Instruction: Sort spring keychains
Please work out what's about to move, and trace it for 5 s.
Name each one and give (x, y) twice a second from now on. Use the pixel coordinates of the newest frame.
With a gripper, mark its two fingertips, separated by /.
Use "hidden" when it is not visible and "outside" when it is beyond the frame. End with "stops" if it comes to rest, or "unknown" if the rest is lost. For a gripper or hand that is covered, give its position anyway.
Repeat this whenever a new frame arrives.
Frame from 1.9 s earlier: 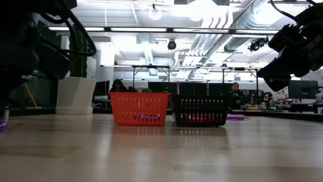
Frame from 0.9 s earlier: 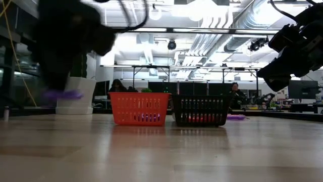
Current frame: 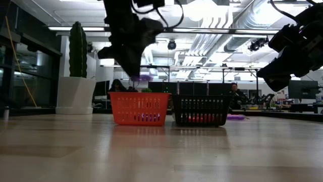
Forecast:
purple spring keychain: (141, 78) (143, 89) (145, 117) stops
robot's left gripper: (135, 78)/(137, 77) (137, 86)/(139, 86) (118, 86)/(123, 84) (70, 72)/(75, 71) outside/(5, 81) outside outside outside outside outside outside

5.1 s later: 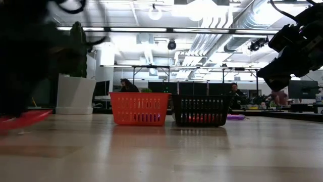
red spring keychain: (21, 120) (83, 106) (145, 91) (194, 85) (194, 112) (194, 117) stops
robot's left gripper: (10, 120)/(12, 120) (139, 65)/(140, 64) (184, 71)/(186, 70) (180, 82)/(185, 81) (163, 84)/(172, 81) (124, 71)/(134, 68) (10, 85)/(21, 85) outside outside outside outside

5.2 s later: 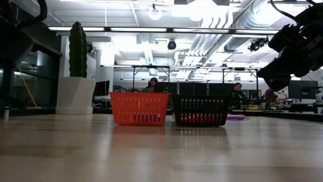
red spring keychain: hidden hidden (133, 69) (180, 79) (186, 95) (192, 111) stops
robot's left gripper: outside (7, 106)/(5, 106) (142, 63)/(144, 63) (181, 76)/(184, 75) (180, 92)/(183, 91) (172, 92)/(180, 88) (108, 71)/(115, 69) outside outside outside outside

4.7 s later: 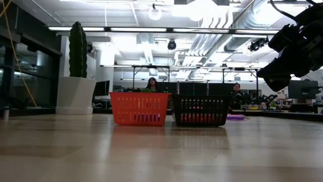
purple spring keychain: hidden hidden hidden hidden (34, 72) (128, 47) (147, 63) (148, 95) (148, 108) stops
robot's left gripper: outside outside outside outside (26, 74)/(26, 72) (122, 51)/(122, 50) (141, 64)/(142, 63) (143, 74)/(145, 72) (161, 70)/(164, 66) (140, 58)/(141, 53) (103, 50)/(101, 45)

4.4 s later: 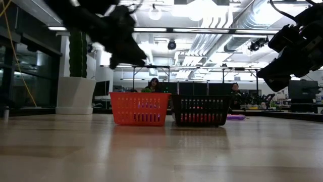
robot's left gripper: (147, 62)/(149, 56) (110, 50)/(108, 45) (91, 47)/(87, 43) (83, 44)/(78, 41) (83, 48)/(79, 45) stops
robot's right gripper: (258, 75)/(258, 75) (258, 75)/(258, 75) (258, 75)/(258, 75) (258, 75)/(258, 75) (258, 75)/(258, 75) (258, 75)/(258, 75) (258, 75)/(258, 75) (257, 75)/(257, 75) (243, 54)/(243, 54) (218, 69)/(218, 69) (216, 90)/(219, 91)

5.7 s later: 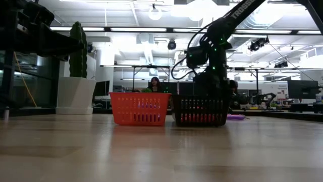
red spring keychain: hidden hidden hidden hidden hidden hidden (201, 83) (195, 92) (192, 104) stops
robot's right gripper: (215, 111)/(222, 111) (217, 115)/(224, 114) (213, 121)/(220, 121) (216, 123)/(218, 123) (216, 119)/(216, 119) (206, 92)/(206, 92) (197, 76)/(197, 77) (191, 90)/(191, 91) (190, 97)/(191, 98) (189, 83)/(191, 86) (221, 87)/(225, 87)

